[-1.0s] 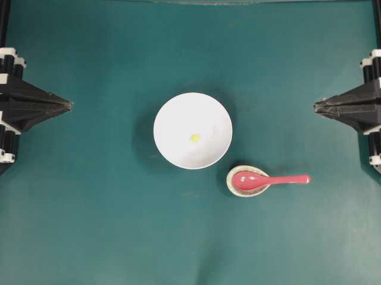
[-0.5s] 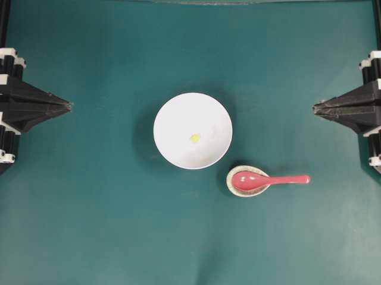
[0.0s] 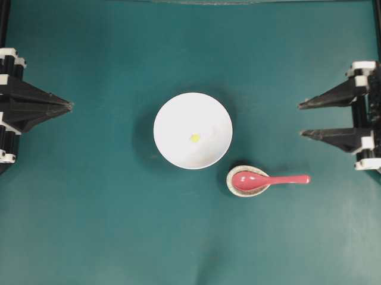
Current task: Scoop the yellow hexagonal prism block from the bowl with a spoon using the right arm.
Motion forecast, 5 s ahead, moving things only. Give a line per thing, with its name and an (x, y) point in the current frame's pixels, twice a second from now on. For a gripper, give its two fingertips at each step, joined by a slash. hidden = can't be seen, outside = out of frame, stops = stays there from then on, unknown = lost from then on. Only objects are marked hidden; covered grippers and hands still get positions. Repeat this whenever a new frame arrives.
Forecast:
red spoon: (269, 180) (269, 180) (269, 180) (269, 180) (269, 180) (269, 180) (267, 179) (264, 166) (253, 151) (239, 137) (227, 127)
robot's left gripper: (70, 100)/(69, 107) (70, 101)/(70, 107) (70, 101)/(70, 107) (70, 101)/(70, 107) (70, 100)/(70, 107) (70, 101)/(70, 107) (71, 101)/(71, 108) (71, 101)/(70, 108) (70, 100)/(69, 107) (69, 100)/(69, 106) (70, 85)/(70, 91)
robot's right gripper: (307, 142)/(304, 98) (292, 166)/(286, 129) (282, 187)/(276, 153) (283, 194)/(279, 160) (283, 193)/(279, 160) (282, 193)/(278, 162) (278, 186)/(276, 166) (277, 174)/(276, 154) (260, 150)/(261, 129) (242, 127)/(245, 107) (235, 131)/(237, 111)

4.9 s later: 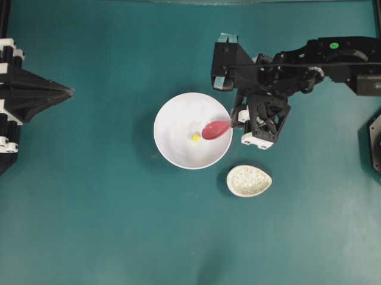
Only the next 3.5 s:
red spoon: (229, 126) (222, 132) (209, 133) (197, 125) (195, 120) (203, 111) (212, 102) (220, 94)
yellow hexagonal block: (195, 138) (190, 137) (180, 131) (167, 122) (165, 118) (177, 112) (183, 102) (189, 93)
robot's right gripper: (235, 130)/(237, 111) (229, 135)/(231, 116) (214, 138)/(216, 119) (199, 128)/(202, 108) (198, 125)/(201, 105) (209, 117)/(213, 97) (227, 111)/(230, 89) (234, 106)/(237, 82)

